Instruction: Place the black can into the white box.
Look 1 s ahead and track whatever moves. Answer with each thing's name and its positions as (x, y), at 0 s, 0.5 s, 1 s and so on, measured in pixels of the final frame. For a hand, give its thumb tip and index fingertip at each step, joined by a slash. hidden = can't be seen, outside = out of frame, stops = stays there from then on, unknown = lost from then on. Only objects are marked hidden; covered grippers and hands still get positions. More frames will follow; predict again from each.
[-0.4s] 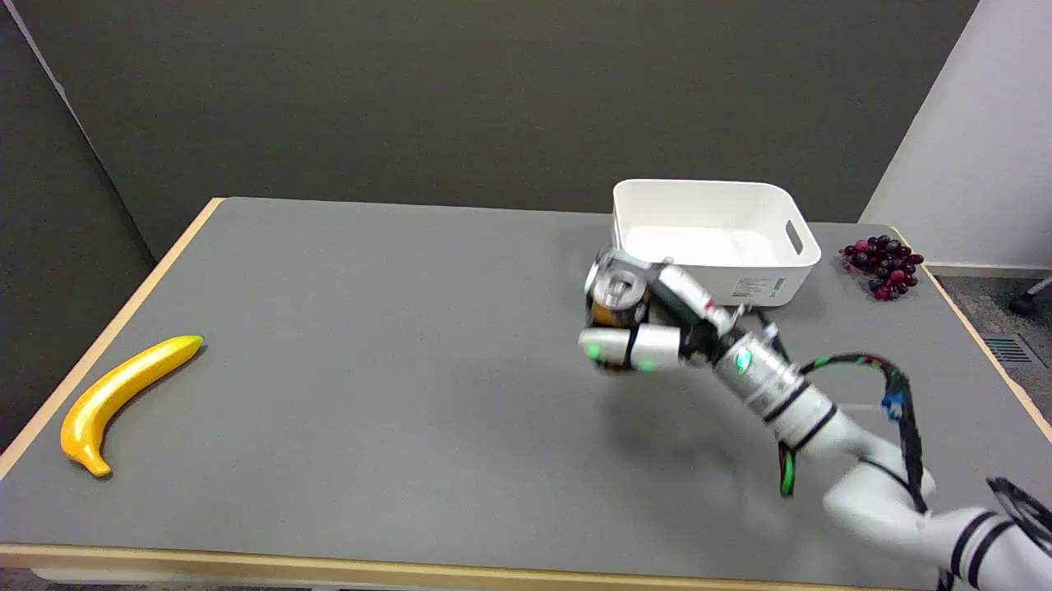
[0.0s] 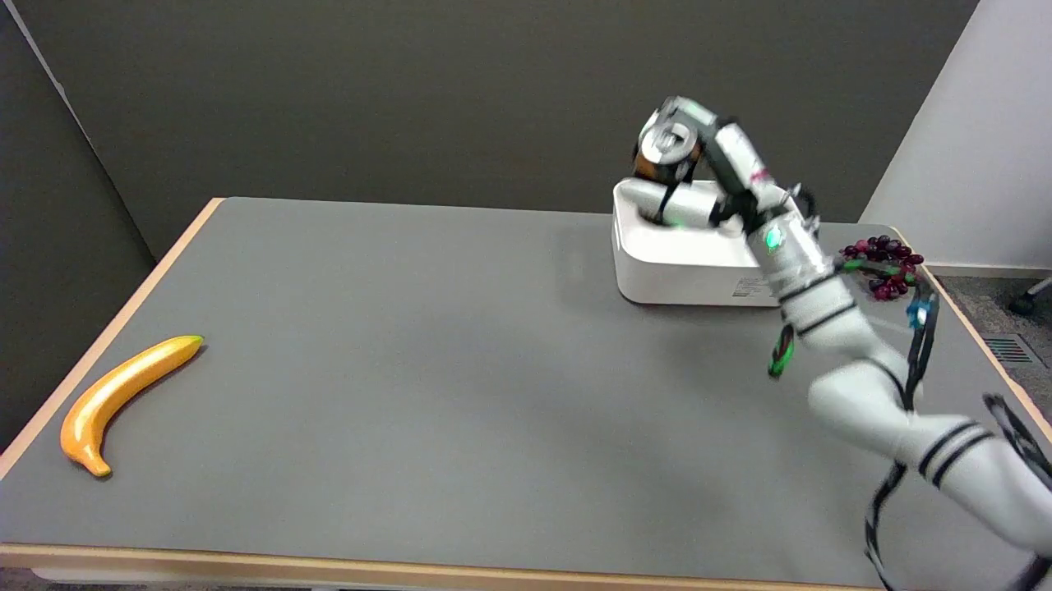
black can: (664, 167) (705, 130) (671, 240)
robot hand: (623, 190)/(643, 131) (666, 146)/(687, 92) (666, 159)/(722, 97)

